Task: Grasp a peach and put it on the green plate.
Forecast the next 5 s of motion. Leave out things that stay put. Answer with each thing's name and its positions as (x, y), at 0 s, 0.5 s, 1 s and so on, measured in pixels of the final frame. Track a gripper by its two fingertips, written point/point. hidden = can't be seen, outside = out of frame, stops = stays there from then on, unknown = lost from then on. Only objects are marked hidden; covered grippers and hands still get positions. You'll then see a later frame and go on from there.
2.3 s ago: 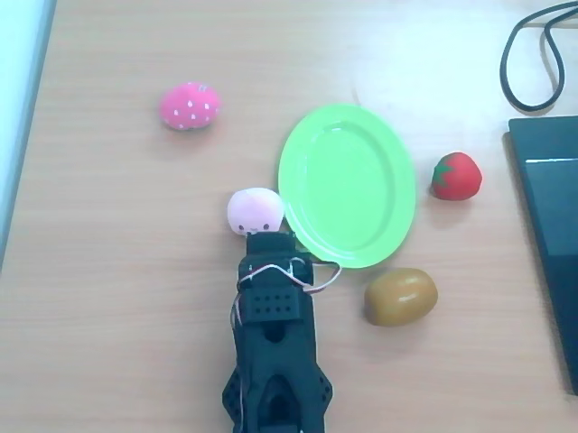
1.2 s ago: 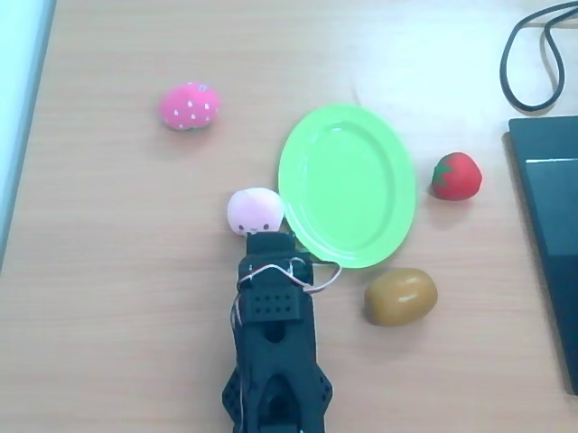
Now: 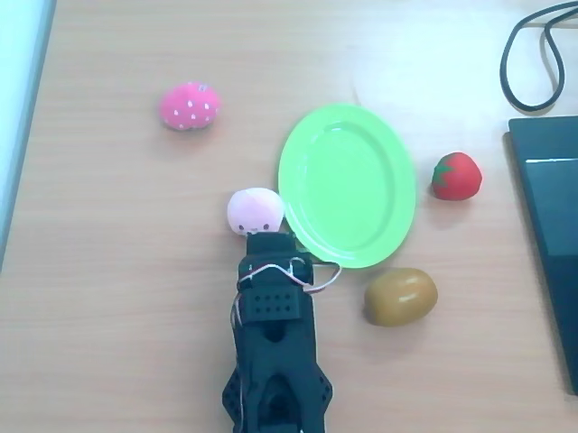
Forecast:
black robot gripper: (273, 262)/(273, 269) (273, 262)/(273, 269) (272, 242)/(272, 249) (272, 215)/(272, 241) (272, 189)/(272, 233) (273, 162)/(272, 226) (271, 167)/(269, 235) (269, 164)/(267, 234) (265, 164)/(265, 235) (262, 175)/(263, 240) (264, 200)/(266, 240)

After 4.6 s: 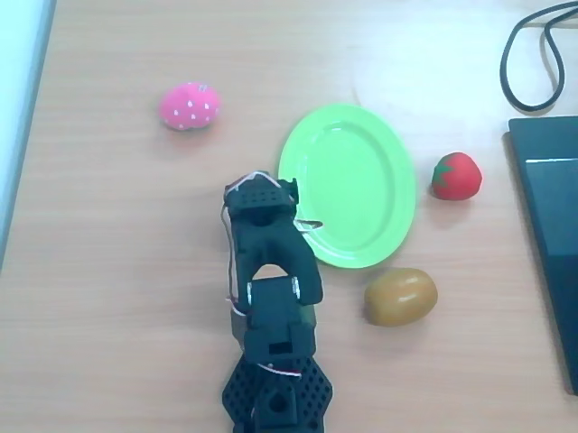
pale pink plush peach: hidden (256, 212) (252, 209) (239, 170) (291, 154) hidden hidden (333, 191) (331, 193) (328, 196) (327, 197)
black robot gripper: (262, 179)/(264, 242) (265, 206)/(266, 240) (263, 201)/(265, 231) (253, 142)/(256, 179) (309, 129)/(303, 163) (332, 163)/(323, 192) (342, 176)/(330, 206) (346, 166)/(324, 215) (322, 165)/(304, 210) (280, 173)/(277, 196) (263, 198)/(264, 206)

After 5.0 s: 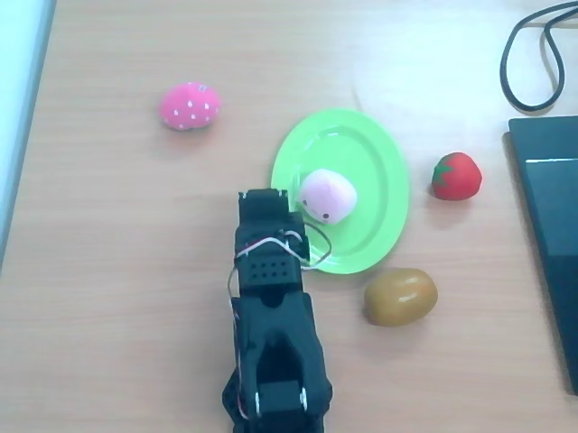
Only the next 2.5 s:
black robot gripper: (263, 198)/(264, 206) (249, 192)/(251, 199) (259, 233)/(260, 239) (265, 258)/(266, 265) (267, 262)/(268, 268) (269, 264)/(269, 271)

